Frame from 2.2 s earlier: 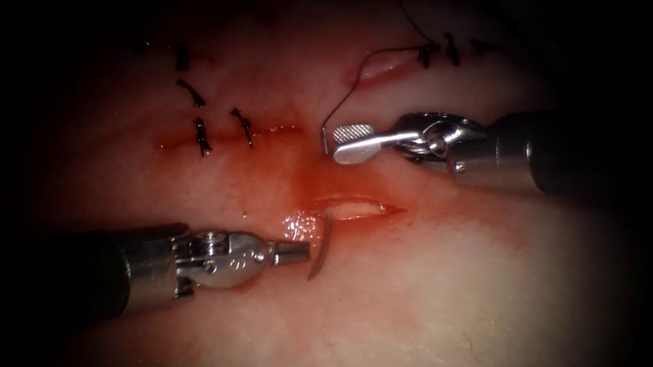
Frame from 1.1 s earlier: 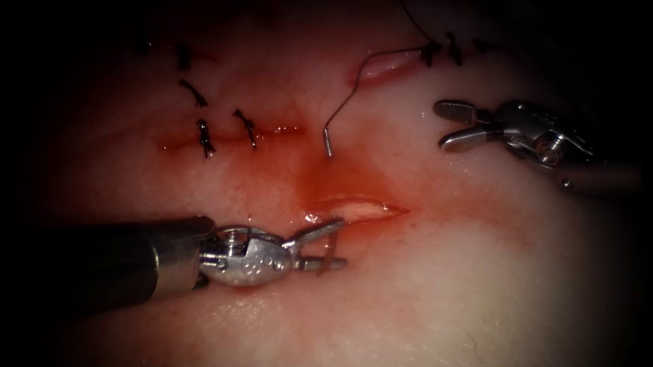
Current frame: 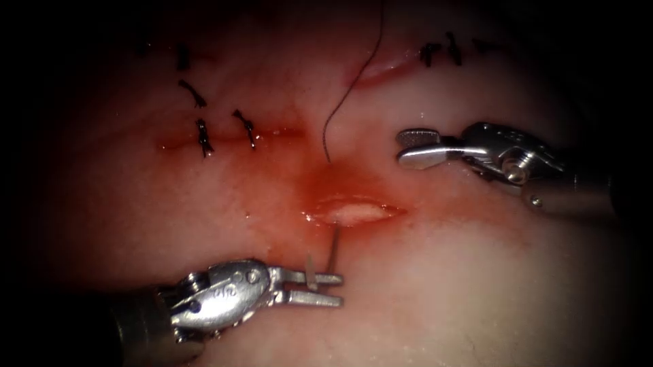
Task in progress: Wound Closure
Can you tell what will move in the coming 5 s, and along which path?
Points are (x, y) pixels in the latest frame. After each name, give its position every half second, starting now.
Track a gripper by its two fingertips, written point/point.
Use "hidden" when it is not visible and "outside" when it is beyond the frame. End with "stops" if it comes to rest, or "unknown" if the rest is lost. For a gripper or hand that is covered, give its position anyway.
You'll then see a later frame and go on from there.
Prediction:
curved metal suture needle: (326, 248) (304, 249) (319, 218) (334, 187) (348, 182) (358, 189) (359, 188) (361, 187) (363, 186) (362, 151) (359, 158)
black suture thread: (353, 89) (348, 98) (346, 100) (345, 102) (343, 109) (344, 112) (344, 112) (344, 111) (345, 110) stops
left gripper: (343, 279)/(343, 303) (323, 275)/(322, 301) (342, 249)/(342, 273) (360, 223)/(362, 245) (374, 220)/(376, 239) (383, 226)/(382, 246) (378, 221)/(379, 248) (356, 194)/(365, 259) (335, 167)/(352, 270) (303, 180)/(303, 191) (322, 201)/(321, 209)
right gripper: (397, 138)/(398, 159) (385, 146)/(386, 169) (377, 153)/(378, 173) (369, 161)/(370, 177) (356, 165)/(355, 177) (343, 169)/(342, 176) (336, 178)/(335, 183) (336, 169)/(335, 173) (336, 160)/(335, 164) (339, 112)/(338, 119) (336, 113)/(335, 124)

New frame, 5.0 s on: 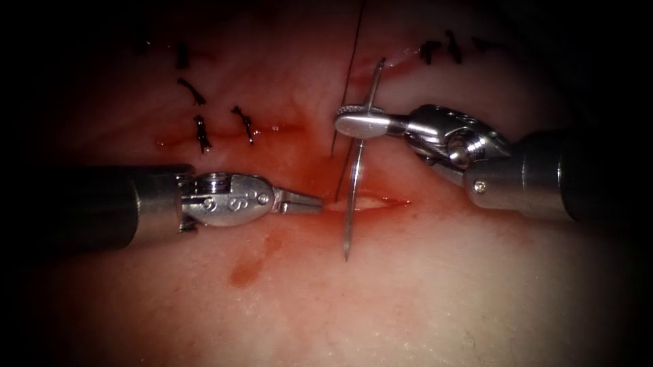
curved metal suture needle: (359, 158) (358, 156) (351, 159) (344, 170) (336, 181) (331, 183) (329, 180) (329, 176) stops
black suture thread: (347, 106) (345, 109) (339, 114) (335, 118) (334, 121) (334, 119) (336, 113) (337, 109) (338, 106) stops
left gripper: (323, 202)/(322, 210) (332, 206)/(329, 214) (326, 211)/(322, 216) (318, 217)/(314, 222) (314, 220)/(310, 226) (318, 250)/(315, 258) (328, 294)/(326, 304) (329, 309)/(329, 321) (322, 293)/(322, 304) (319, 277)/(319, 289) (316, 276)/(316, 288)
right gripper: (336, 113)/(335, 124) (338, 105)/(336, 119) (337, 98)/(333, 113) (337, 99)/(331, 115) (332, 111)/(325, 127) (323, 118)/(316, 134) (318, 119)/(310, 134) (313, 119)/(307, 133) (309, 117)/(305, 131) (309, 118)/(305, 131) (312, 126)/(309, 136)

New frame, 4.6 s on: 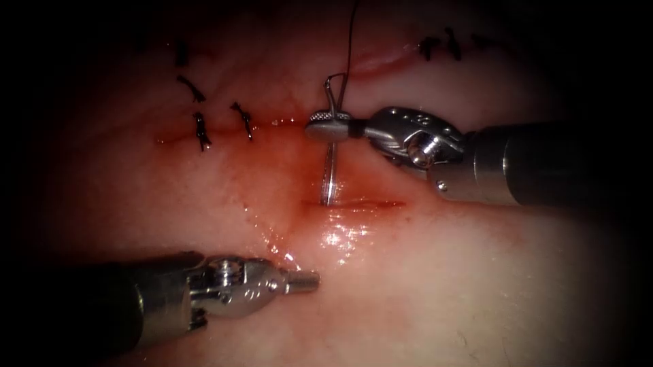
curved metal suture needle: (329, 171) (329, 174) (328, 178) (322, 185) (312, 190) (311, 199) (302, 207) (292, 215) (278, 217) (281, 217) (287, 209)
black suture thread: (339, 105) (342, 106) (341, 107) (337, 112) (331, 115) (330, 120) (320, 125) (311, 131) (301, 136) (303, 127) (308, 120)
left gripper: (318, 275)/(318, 287) (315, 276)/(315, 288) (309, 282)/(308, 294) (300, 286)/(299, 298) (293, 292)/(291, 303) (291, 297)/(290, 307) (291, 302)/(289, 311) (291, 308)/(289, 315) (290, 307)/(288, 315) (286, 297)/(285, 307) (284, 291)/(282, 302)
right gripper: (309, 118)/(305, 131) (312, 127)/(310, 137) (312, 136)/(310, 144) (305, 148)/(304, 153) (293, 156)/(291, 161) (290, 168)/(289, 173) (281, 185)/(280, 190) (272, 201)/(271, 206) (263, 225)/(263, 230) (266, 215)/(266, 220) (268, 195)/(267, 214)

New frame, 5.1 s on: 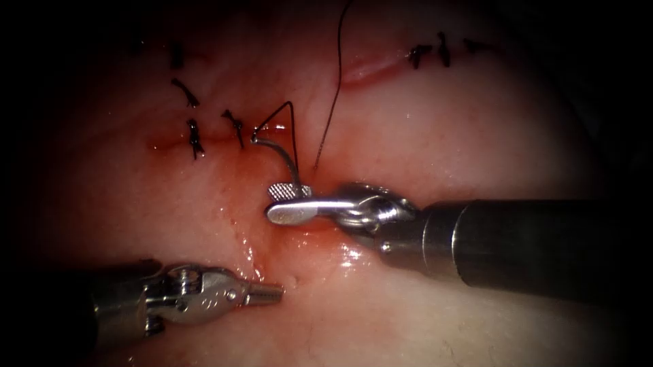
curved metal suture needle: (288, 207) (296, 194) (298, 190) (307, 194) (312, 207) (303, 231) (281, 267) (286, 260) (298, 239) (305, 230) (308, 232)
black suture thread: (309, 118) (315, 109) (316, 108) (326, 113) (332, 122) (329, 131) (321, 140) (324, 136) (335, 134) (338, 131) (341, 133)
left gripper: (284, 290)/(282, 301) (282, 287)/(281, 300) (282, 287)/(281, 300) (279, 291)/(278, 303) (279, 294)/(278, 305) (280, 297)/(278, 307) (281, 299)/(279, 308) (278, 294)/(276, 306) (278, 254)/(273, 294) (294, 263)/(296, 286) (309, 259)/(312, 286)
right gripper: (268, 191)/(267, 213) (278, 156)/(268, 186) (278, 125)/(260, 163) (289, 138)/(284, 147) (298, 159)/(297, 164) (289, 185)/(289, 190) (268, 225)/(268, 229) (271, 212)/(270, 216) (351, 177)/(351, 197) (383, 177)/(384, 208) (379, 177)/(380, 223)

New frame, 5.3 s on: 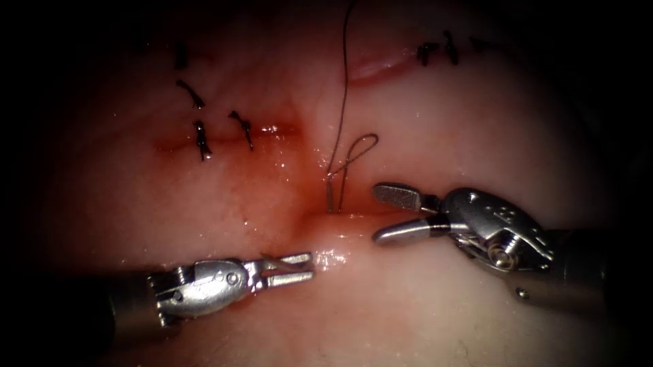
curved metal suture needle: (308, 242) (265, 292) (221, 342) (196, 344) (187, 344) (165, 250) (138, 211) (109, 174) (112, 149) (100, 124) (83, 107)
black suture thread: (344, 136) (336, 144) (329, 153) (328, 163) (325, 163) (307, 203) (290, 216) (282, 196) (280, 203) (262, 201) (247, 192)
left gripper: (311, 257)/(313, 275) (266, 306)/(260, 321) (220, 355)/(206, 366) (183, 363)/(172, 366) (178, 361)/(169, 366) (157, 261)/(154, 290) (121, 224)/(120, 248) (93, 190)/(94, 206) (96, 161)/(99, 178) (85, 133)/(90, 151) (72, 117)/(78, 131)
right gripper: (373, 191)/(373, 238) (333, 215)/(334, 265) (293, 240)/(294, 293) (305, 234)/(302, 261) (297, 248)/(296, 257) (282, 314)/(281, 322) (267, 323)/(267, 330) (293, 266)/(293, 275) (292, 297)/(291, 305) (267, 323)/(273, 356) (289, 264)/(290, 327)

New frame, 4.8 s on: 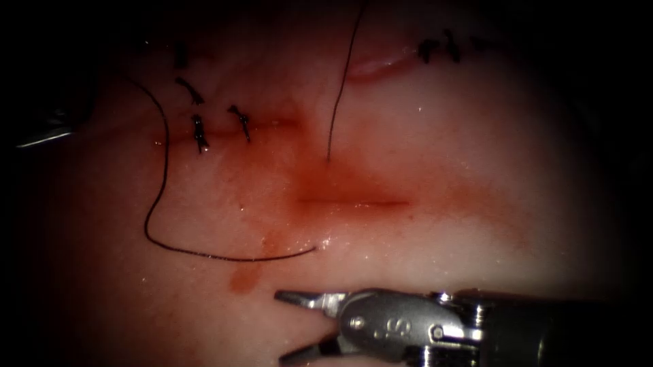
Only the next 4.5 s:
curved metal suture needle: (81, 107) (87, 106) (93, 110) (96, 112) (100, 114) stops
black suture thread: (247, 192) (247, 193) (249, 194) (249, 209) (249, 224) (249, 224) (250, 225) (253, 229) (249, 230) (246, 230)
left gripper: (66, 116)/(71, 131) (82, 117)/(87, 131) (89, 120)/(95, 138) (92, 123)/(98, 140) (96, 125)/(101, 143) stops
right gripper: (276, 295)/(281, 361) (308, 219)/(305, 277) (309, 264)/(308, 274) (278, 301)/(282, 321) (247, 338)/(256, 366) (274, 278)/(281, 322) (296, 241)/(301, 289) (299, 290)/(301, 304) (289, 294)/(300, 334) (297, 271)/(313, 334)

